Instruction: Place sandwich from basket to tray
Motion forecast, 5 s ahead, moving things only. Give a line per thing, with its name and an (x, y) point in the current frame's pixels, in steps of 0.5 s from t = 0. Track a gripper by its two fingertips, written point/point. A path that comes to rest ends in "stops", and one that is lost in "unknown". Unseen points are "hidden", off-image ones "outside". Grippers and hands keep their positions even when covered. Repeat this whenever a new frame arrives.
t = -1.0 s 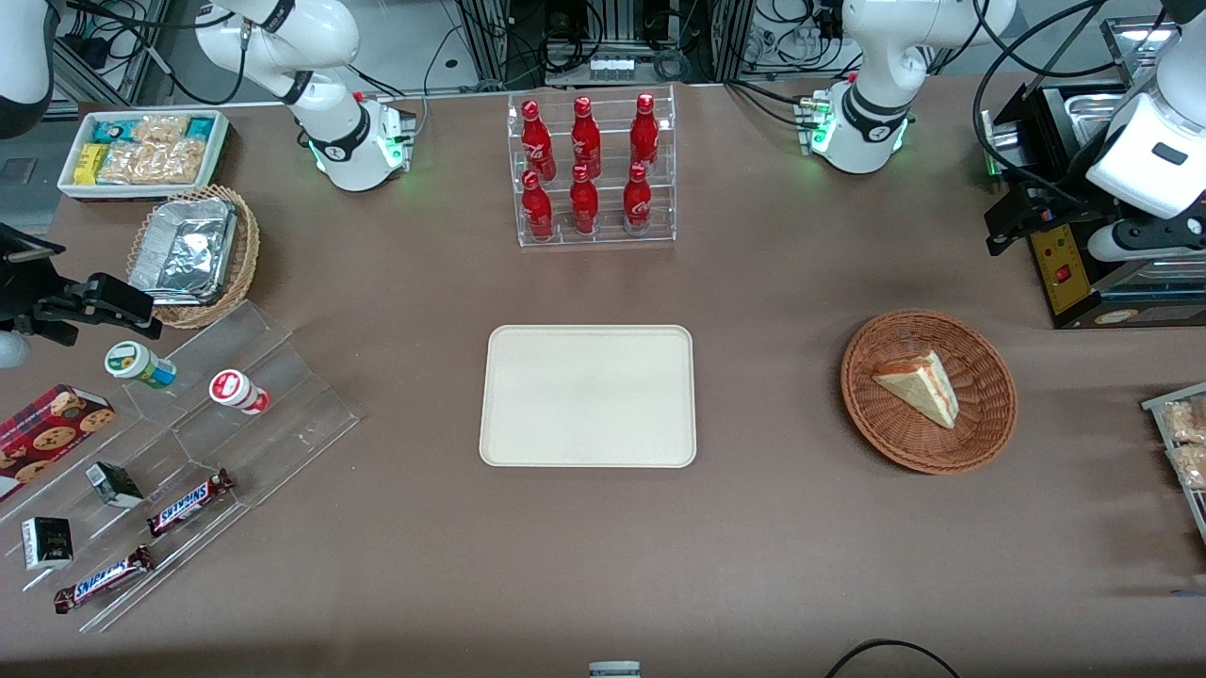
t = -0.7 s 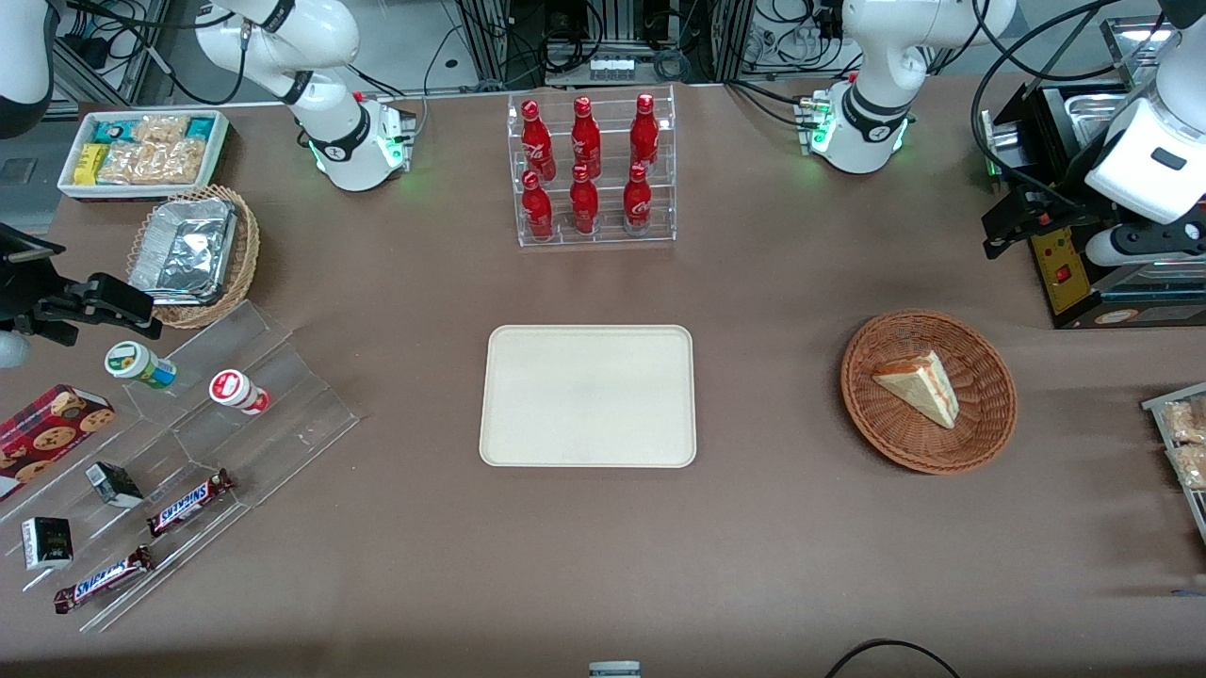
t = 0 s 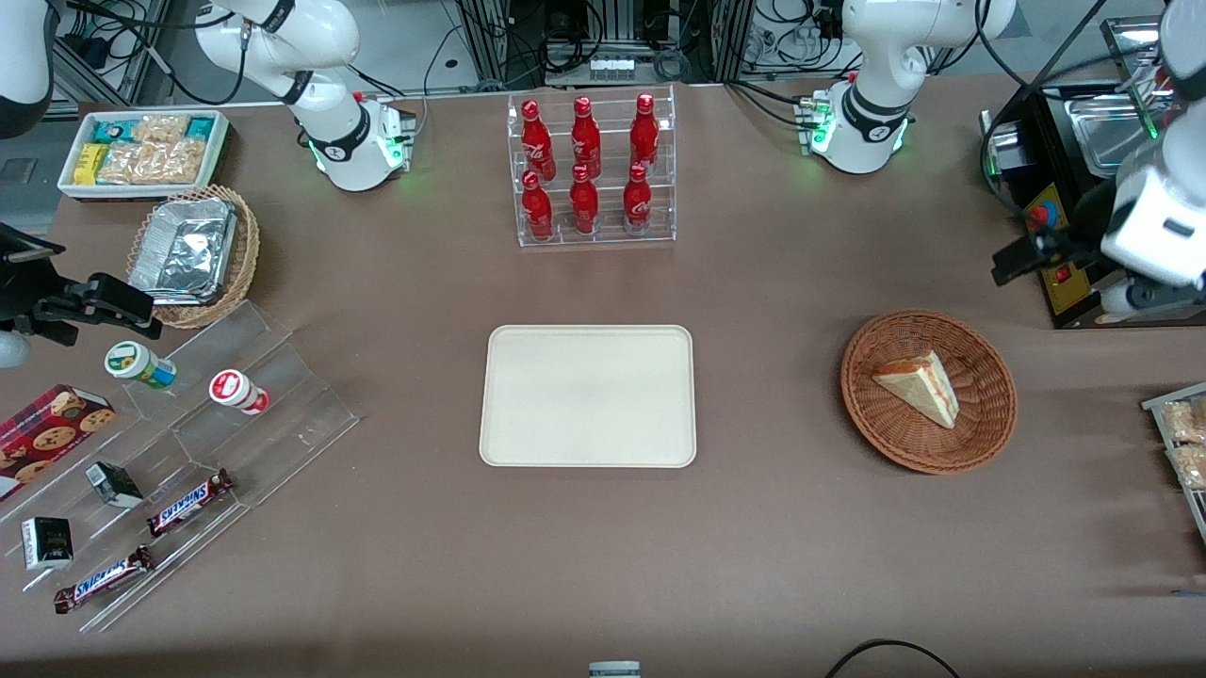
triangular sandwich: (922, 386) (922, 386) (922, 386) (922, 386) (922, 386) (923, 386) (871, 392) (767, 402) (675, 401) (648, 405) (646, 405)
gripper: (998, 280)/(1070, 263) (974, 353)/(1029, 327) (946, 387)/(981, 350) (924, 403)/(947, 362) (911, 401)/(928, 368) (923, 396)/(935, 373) (869, 401)/(889, 381) (754, 404)/(776, 391) (663, 394)/(687, 388) (642, 397)/(666, 398) (639, 398)/(666, 398)

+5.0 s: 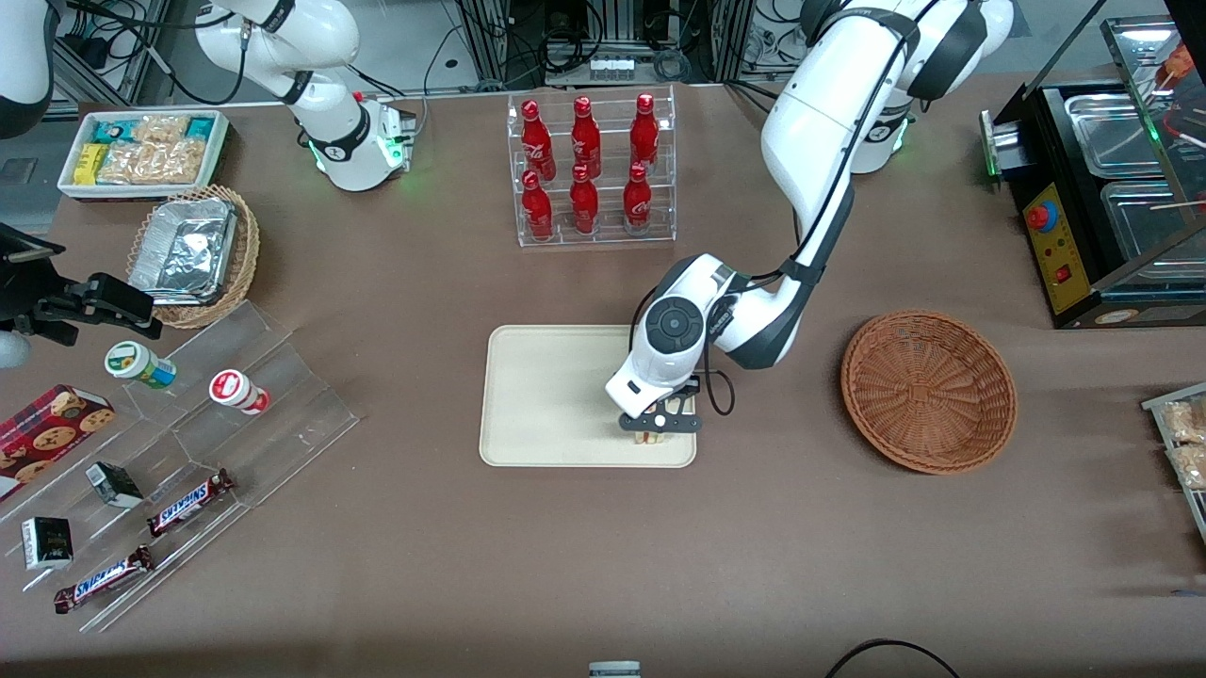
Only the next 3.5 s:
gripper: (639, 398)/(666, 398) (634, 401)/(669, 400) (686, 413)/(742, 403) (859, 393)/(923, 376) (940, 325)/(1011, 308) (971, 255)/(1051, 253) (972, 242)/(1052, 243) (968, 241)/(1047, 243)

